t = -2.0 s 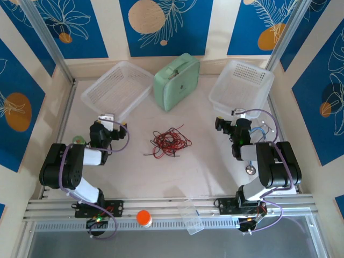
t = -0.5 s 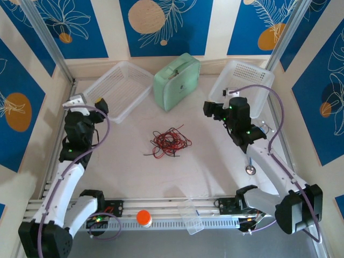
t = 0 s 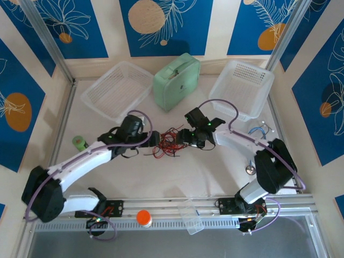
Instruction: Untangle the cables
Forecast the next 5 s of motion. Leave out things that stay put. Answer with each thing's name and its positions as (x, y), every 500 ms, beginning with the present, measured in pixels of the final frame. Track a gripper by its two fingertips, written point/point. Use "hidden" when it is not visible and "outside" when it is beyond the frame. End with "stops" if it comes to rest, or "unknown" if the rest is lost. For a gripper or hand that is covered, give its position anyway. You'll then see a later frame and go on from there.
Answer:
tangle of red and black cables: (169, 142) (169, 143) (184, 141) (185, 144) (185, 147) (182, 148) (180, 149) (183, 149) (183, 148) (178, 147) (178, 147)
black cable: (171, 141) (171, 141) (186, 139) (187, 142) (188, 145) (185, 145) (183, 146) (186, 146) (186, 145) (182, 144) (182, 145)
red cable: (173, 142) (173, 143) (188, 141) (188, 144) (189, 148) (186, 149) (185, 151) (188, 151) (188, 150) stops
robot's left gripper: (142, 138)/(157, 137) (155, 141)/(163, 139) (148, 141)/(150, 141) (158, 141)/(168, 141) (169, 150)/(180, 150) (161, 147)/(166, 147) (153, 137)/(162, 138) (169, 152)/(178, 153) (170, 152)/(170, 152) (151, 140)/(151, 140) (142, 138)/(151, 139)
robot's right gripper: (180, 141)/(192, 143) (177, 144)/(184, 147) (200, 141)/(200, 141) (192, 146)/(203, 149) (191, 146)/(203, 149) (199, 151)/(200, 152) (190, 148)/(200, 153) (190, 144)/(203, 146) (196, 149)/(198, 150) (199, 154)/(199, 155) (194, 146)/(204, 149)

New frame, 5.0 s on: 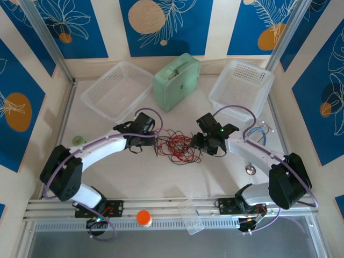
robot's left gripper: (142, 138)/(151, 139) (159, 141)/(170, 144) (164, 148)/(169, 149) (145, 142)/(149, 142) (150, 137)/(162, 139) (160, 145)/(173, 148) (155, 145)/(162, 145) (136, 143)/(145, 144) (142, 135)/(153, 136) (153, 147)/(166, 149) (148, 145)/(158, 146)
robot's right gripper: (195, 146)/(204, 149) (185, 146)/(196, 146) (195, 154)/(197, 154) (205, 151)/(205, 151) (192, 142)/(204, 145) (187, 149)/(197, 150) (199, 151)/(199, 151) (204, 151)/(204, 151) (180, 140)/(192, 140) (178, 146)/(189, 146) (196, 147)/(197, 147)

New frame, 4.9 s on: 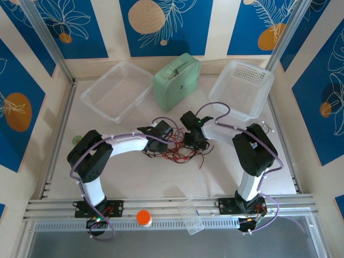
tangle of red and black cables: (173, 147) (167, 149) (166, 150) (166, 150) (167, 151) (168, 151) (169, 151) (169, 151) (167, 151) (164, 151) (163, 151)
black cable: (184, 147) (186, 152) (187, 152) (188, 152) (188, 152) (186, 154) (185, 155) (184, 156) (182, 155) stops
red cable: (185, 149) (179, 152) (180, 151) (183, 150) (187, 149) (190, 148) (193, 147) (195, 147) (193, 146) stops
robot's left gripper: (152, 145)/(162, 147) (132, 144)/(143, 145) (136, 133)/(150, 135) (133, 144)/(145, 144) (137, 145)/(138, 144) (135, 139)/(143, 139) (138, 141)/(147, 140) (145, 145)/(145, 145) (136, 147)/(137, 147) (136, 146)/(142, 145) (137, 143)/(147, 142)
robot's right gripper: (192, 147)/(194, 147) (207, 149)/(208, 149) (174, 141)/(187, 142) (173, 147)/(183, 149) (203, 147)/(203, 147) (201, 142)/(208, 144) (176, 147)/(185, 148) (175, 154)/(184, 154) (183, 157)/(192, 157) (177, 152)/(186, 152) (178, 149)/(184, 148)

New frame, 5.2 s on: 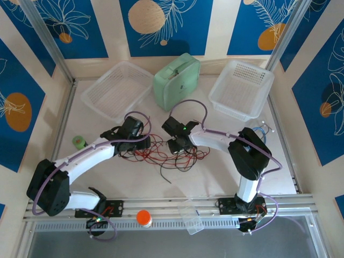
black cable: (180, 154) (180, 154) (180, 154) (180, 154) (180, 154) (183, 130) (181, 108) (214, 93) (240, 82) (237, 89) (232, 102)
robot's left gripper: (136, 143)/(147, 142) (135, 144)/(146, 143) (134, 144)/(145, 143) (134, 144)/(145, 143) (135, 144)/(145, 143) (148, 144)/(157, 146) (173, 142)/(181, 146) (165, 143)/(173, 146) (158, 143)/(166, 146) (155, 144)/(164, 147) (154, 144)/(163, 147)
robot's right gripper: (175, 149)/(182, 146) (166, 145)/(171, 141) (165, 137)/(170, 133) (164, 130)/(167, 128) (168, 125)/(168, 125) (182, 88)/(182, 88) (194, 71)/(194, 71) (227, 32)/(227, 32) (251, 15)/(251, 15) (246, 65)/(246, 66) (231, 85)/(240, 88)

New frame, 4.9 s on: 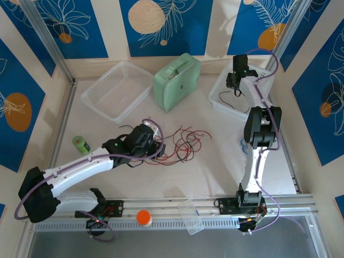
red cable: (190, 141) (190, 141) (190, 141) (190, 141) (190, 141) (190, 141) (190, 141) (188, 138) (185, 132) (182, 126) (178, 115)
robot's left gripper: (154, 144)/(163, 147) (161, 143)/(170, 147) (180, 137)/(191, 144) (197, 139)/(207, 145) (197, 139)/(204, 143) (200, 137)/(204, 139) (202, 138)/(202, 138) (204, 127)/(204, 127) (194, 92)/(195, 93) (190, 80)/(190, 80) (183, 74)/(184, 74)
robot's right gripper: (233, 84)/(239, 85) (225, 78)/(243, 83) (223, 79)/(246, 82) (222, 123)/(240, 128) (222, 126)/(239, 132) (224, 128)/(240, 134) (224, 129)/(241, 135) (221, 130)/(237, 136) (212, 134)/(227, 140) (196, 133)/(210, 136) (176, 132)/(189, 131)

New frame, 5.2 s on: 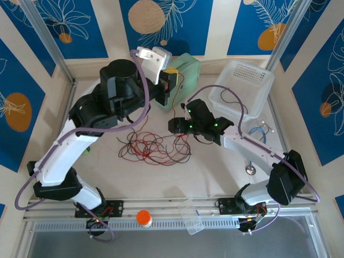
red cable: (177, 109) (175, 108) (172, 103) (169, 98) (166, 94) (132, 80) (122, 81) (117, 97) (116, 102) stops
robot's left gripper: (177, 72)/(177, 72) (172, 80)/(172, 80) (157, 103)/(157, 103) (158, 108)/(158, 109) (135, 81)/(135, 81) (114, 70)/(115, 70) (105, 75)/(105, 75) (103, 80)/(103, 80) (99, 79)/(100, 79) (110, 84)/(110, 84) (116, 101)/(124, 98)
robot's right gripper: (171, 125)/(183, 124) (170, 113)/(170, 113) (178, 95)/(178, 95) (178, 98)/(179, 98) (165, 108)/(165, 108) (126, 81)/(126, 81) (115, 87)/(115, 86) (106, 89)/(119, 82) (105, 94)/(120, 84) (141, 126)/(158, 114) (172, 138)/(191, 131)

